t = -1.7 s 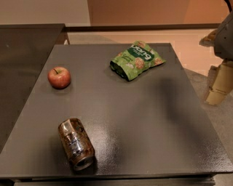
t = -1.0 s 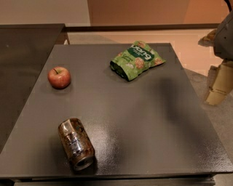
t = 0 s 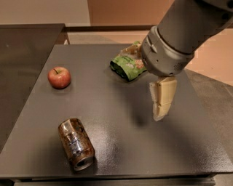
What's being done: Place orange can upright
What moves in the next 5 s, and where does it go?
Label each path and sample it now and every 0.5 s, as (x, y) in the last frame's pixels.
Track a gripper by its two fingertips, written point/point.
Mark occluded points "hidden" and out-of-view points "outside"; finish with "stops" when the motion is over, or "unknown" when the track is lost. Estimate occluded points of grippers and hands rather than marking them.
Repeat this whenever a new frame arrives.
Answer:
orange can: (76, 144) (76, 144) (76, 144) (76, 144) (76, 144) (76, 144) (76, 144) (76, 144) (77, 144) (76, 144) (72, 139)
robot gripper: (119, 53)/(156, 120) (88, 66)/(141, 127) (63, 85)/(132, 133) (52, 105)/(129, 134) (41, 126)/(126, 134) (41, 138)/(123, 140) (41, 149)/(120, 146) (44, 157)/(114, 150) (54, 159)/(101, 150) (60, 159)/(92, 149) (55, 150)/(89, 145)

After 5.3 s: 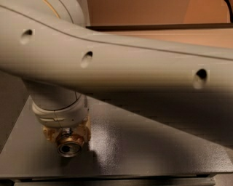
orange can: (68, 136) (66, 121) (71, 108) (78, 104) (82, 109) (77, 112) (71, 116) (71, 117) (72, 119) (73, 122) (74, 128)
robot gripper: (50, 141)/(86, 140) (50, 123)/(81, 130) (53, 102)/(76, 122) (63, 95)/(75, 118) (68, 98)/(73, 120) (65, 99)/(70, 122) (63, 100)/(67, 125) (65, 101)/(68, 126) (66, 102)/(70, 128) (65, 105)/(72, 132) (65, 110)/(74, 138)

